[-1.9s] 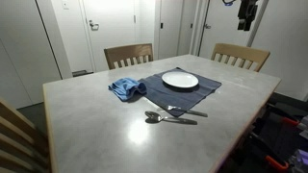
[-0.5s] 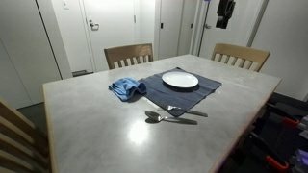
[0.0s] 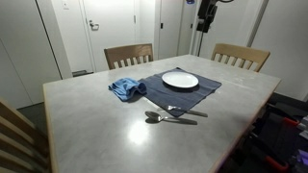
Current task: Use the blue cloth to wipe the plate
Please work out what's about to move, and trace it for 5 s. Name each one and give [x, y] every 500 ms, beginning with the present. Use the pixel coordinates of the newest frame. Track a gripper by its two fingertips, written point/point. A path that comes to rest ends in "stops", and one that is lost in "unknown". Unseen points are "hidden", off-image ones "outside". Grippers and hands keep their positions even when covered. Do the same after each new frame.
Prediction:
gripper: [204, 32]/[200, 31] [200, 35]/[195, 33] [187, 38]/[180, 35] [170, 55]/[162, 56] [154, 59]/[144, 59] [153, 58]/[143, 59] [146, 59]/[135, 63] [138, 75]/[124, 81] [135, 78]/[119, 82] [135, 83]/[119, 88] [132, 83]/[122, 86]

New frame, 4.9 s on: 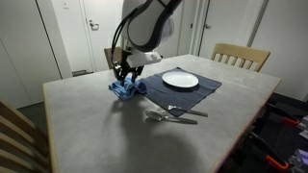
blue cloth: [128, 89] [128, 89] [128, 88] [128, 87] [128, 85] [128, 84] [130, 73] [134, 65] [144, 64] [155, 63] [164, 65]
gripper: [132, 83]/[122, 86] [137, 82]/[122, 87] [136, 87]/[125, 91] [135, 86]/[132, 88] [138, 85]/[137, 85] [134, 82]/[132, 83] [135, 72]/[133, 72] [138, 64]/[136, 64] [145, 64]/[144, 64] [159, 64]/[158, 64] [167, 65]/[166, 65]

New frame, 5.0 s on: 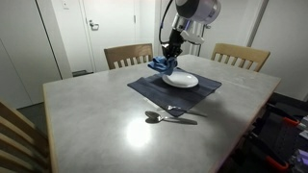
blue cloth: [164, 65] [165, 64] [165, 64] [168, 68] [171, 73] [174, 73] [179, 73] [184, 74] [186, 76] [185, 79] [178, 79]
gripper: [167, 65]/[166, 65] [168, 64]/[167, 64] [168, 64]/[167, 64] [171, 65]/[170, 65] [175, 73]/[174, 73] [176, 75]/[175, 76] [183, 73]/[182, 74] [188, 74]/[187, 75] [189, 78]/[188, 79] [189, 81]/[188, 82] [181, 84]/[180, 84]

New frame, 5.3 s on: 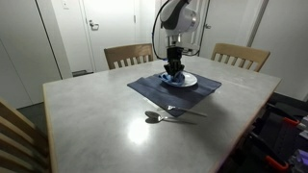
blue cloth: [172, 79] [165, 75] [169, 73] [177, 73] [179, 75] [181, 77] [173, 78] [162, 75] [161, 72] [167, 74] [172, 77]
white plate: [179, 79] [176, 77] [176, 76] [177, 77] [177, 77] [178, 77] [176, 77] [173, 77] stops
gripper: [176, 84]/[175, 84] [166, 78]/[165, 78] [171, 75]/[170, 75] [185, 75]/[183, 76] [186, 77]/[185, 78] [187, 81]/[186, 82] [176, 83]/[175, 83] [164, 79]/[163, 79] [166, 74]/[164, 74] [179, 75]/[178, 75] [180, 78]/[179, 79]

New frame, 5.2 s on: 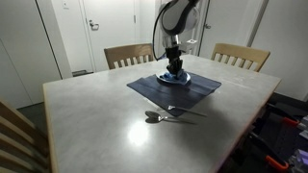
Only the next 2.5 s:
blue cloth: [174, 77] [164, 78] [154, 79] [144, 80] [143, 83] [142, 86]
gripper: [178, 80]/[177, 80] [169, 76]/[168, 76] [155, 71]/[154, 71] [149, 79]/[148, 79] [146, 85]/[145, 85] [147, 87]/[144, 88]

